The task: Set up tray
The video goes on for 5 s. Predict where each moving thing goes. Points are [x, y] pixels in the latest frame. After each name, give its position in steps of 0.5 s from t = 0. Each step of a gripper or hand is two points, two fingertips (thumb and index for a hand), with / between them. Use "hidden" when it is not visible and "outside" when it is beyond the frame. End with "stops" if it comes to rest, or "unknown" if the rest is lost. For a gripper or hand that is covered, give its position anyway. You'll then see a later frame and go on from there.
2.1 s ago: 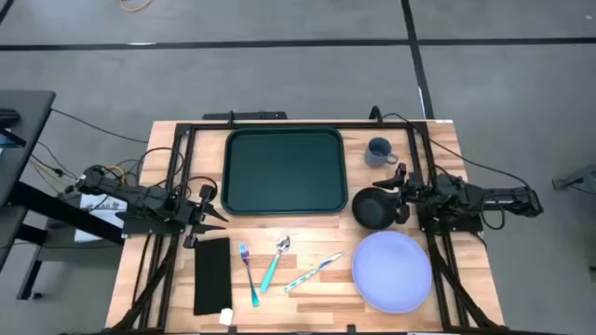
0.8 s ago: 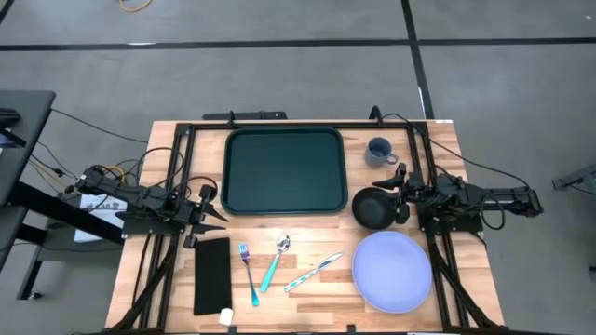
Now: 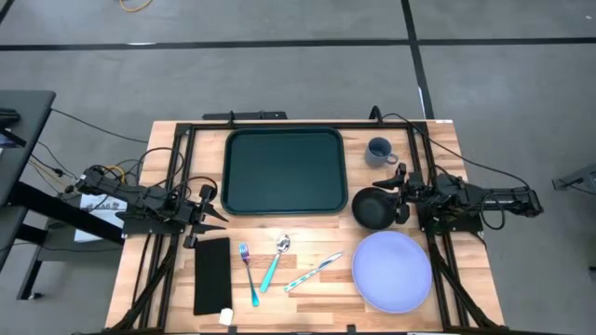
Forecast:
grey-blue mug: [379, 153] [379, 153] [379, 153] [379, 153] [379, 153] [379, 153] [379, 153] [379, 153] [379, 153] [375, 150] [349, 136]
passer-by's hand: outside outside outside [542, 160]/[538, 167] [554, 43]/[549, 48] outside outside outside [559, 88]/[562, 98] [534, 85]/[538, 96] [528, 84]/[533, 94]
robot's left gripper: [228, 222]/[226, 228] [228, 222]/[226, 228] [228, 222]/[226, 228] [228, 222]/[226, 228] [230, 204]/[231, 210] [227, 186]/[228, 191] stops
robot's right gripper: [372, 192]/[372, 185] [372, 192]/[372, 185] [372, 192]/[372, 185] [386, 165]/[384, 162] [392, 141]/[391, 141] [362, 137]/[368, 134] [357, 147]/[363, 143] [369, 152]/[375, 148] [367, 158]/[373, 154] [367, 158]/[368, 158] [337, 138]/[337, 138]

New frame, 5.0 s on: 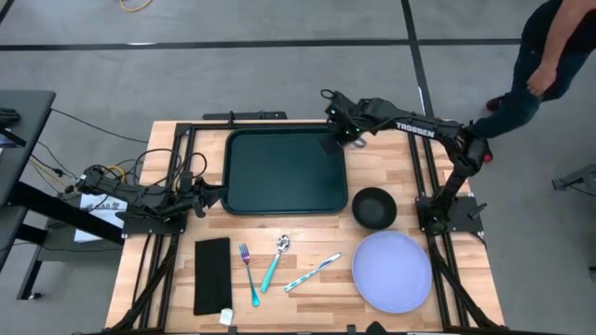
grey-blue mug: [349, 136] [331, 134] [326, 136] stops
passer-by's hand: [528, 84]/[533, 94] [544, 50]/[544, 58] outside outside outside outside outside outside outside outside outside
robot's right gripper: [337, 138]/[337, 138] [317, 139]/[317, 139] [316, 142]/[316, 142] [316, 142]/[316, 141] [314, 144]/[318, 141] [321, 136]/[328, 130] [338, 163]/[344, 155] [358, 222]/[368, 217] [348, 278]/[358, 274] [353, 282]/[362, 278] [352, 287]/[360, 283]

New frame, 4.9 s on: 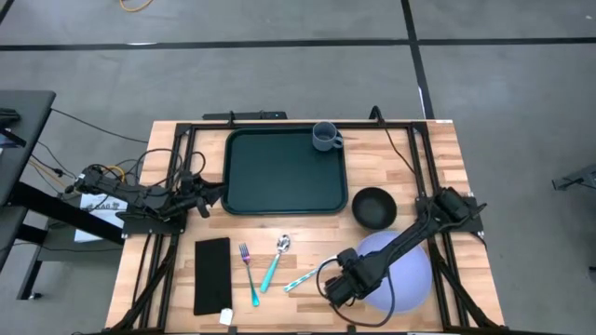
lavender plate: [392, 272] [393, 273] [372, 271] [321, 255] [311, 222] [303, 189] [303, 172] [309, 179] stops
robot's right gripper: [351, 285]/[359, 281] [356, 287]/[357, 287] [340, 289]/[340, 289] [313, 282]/[313, 282] [315, 254]/[315, 254] [307, 217]/[307, 217] [304, 204]/[304, 204] [305, 209]/[305, 209] [303, 213]/[305, 207] [316, 207]/[321, 195] [353, 213]/[362, 206]

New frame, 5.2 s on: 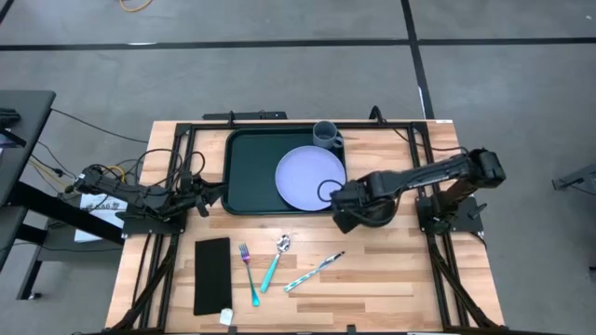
black bowl: [373, 206] [367, 203] [361, 201] [355, 199] [337, 188] [320, 177] [312, 172] stops
robot's left gripper: [228, 183]/[229, 186] [230, 191]/[231, 194] [232, 206]/[232, 211] [229, 198]/[230, 202] [229, 197]/[230, 201] [228, 195]/[230, 200] [228, 195]/[229, 199] [229, 205]/[230, 210] [215, 222]/[215, 226] [214, 235]/[215, 240] [219, 242]/[219, 248]
robot's right gripper: [353, 219]/[362, 213] [352, 224]/[357, 221] [354, 223]/[354, 222] [339, 213]/[339, 213] [325, 196]/[325, 196] [307, 193]/[307, 193] [308, 193]/[308, 191] [305, 196]/[307, 184] [284, 183]/[287, 168] [309, 197]/[311, 183] [324, 192]/[328, 178]

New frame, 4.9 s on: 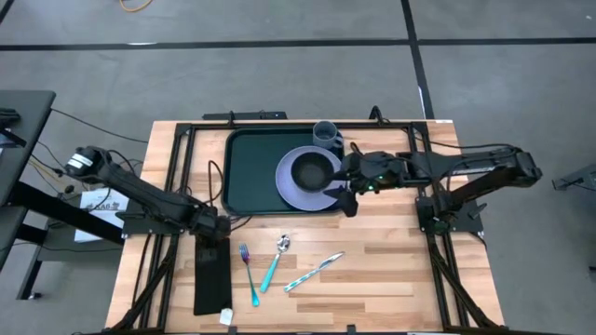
black folded napkin: [212, 276] [212, 276] [214, 269] [214, 267] [214, 267] [214, 267] [215, 265] [215, 263] [222, 244] [233, 214] [245, 184]
robot's left gripper: [219, 243]/[218, 248] [219, 240]/[219, 251] [223, 235]/[223, 238] [221, 236]/[221, 237] [220, 234]/[220, 244] [222, 227]/[223, 238] [221, 229]/[221, 239] [223, 238]/[223, 238] [231, 217]/[231, 217] [243, 177]/[243, 177] [248, 152]/[248, 152]

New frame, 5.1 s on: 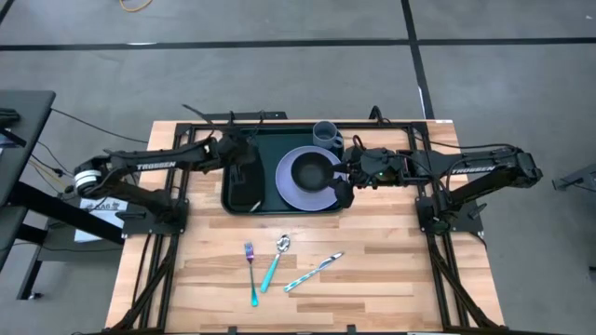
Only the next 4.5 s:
robot's left gripper: [250, 153]/[250, 153] [256, 151]/[256, 152] [257, 152]/[258, 157] [250, 138]/[253, 148] [242, 161]/[249, 166] [234, 207]/[243, 210] [237, 249]/[247, 251] [242, 272]/[253, 272] stops
robot's right gripper: [323, 181]/[329, 169] [323, 181]/[329, 169] [325, 181]/[332, 170] [326, 181]/[333, 170] [337, 188]/[344, 176] [348, 201]/[352, 188] [353, 199]/[355, 185] stops

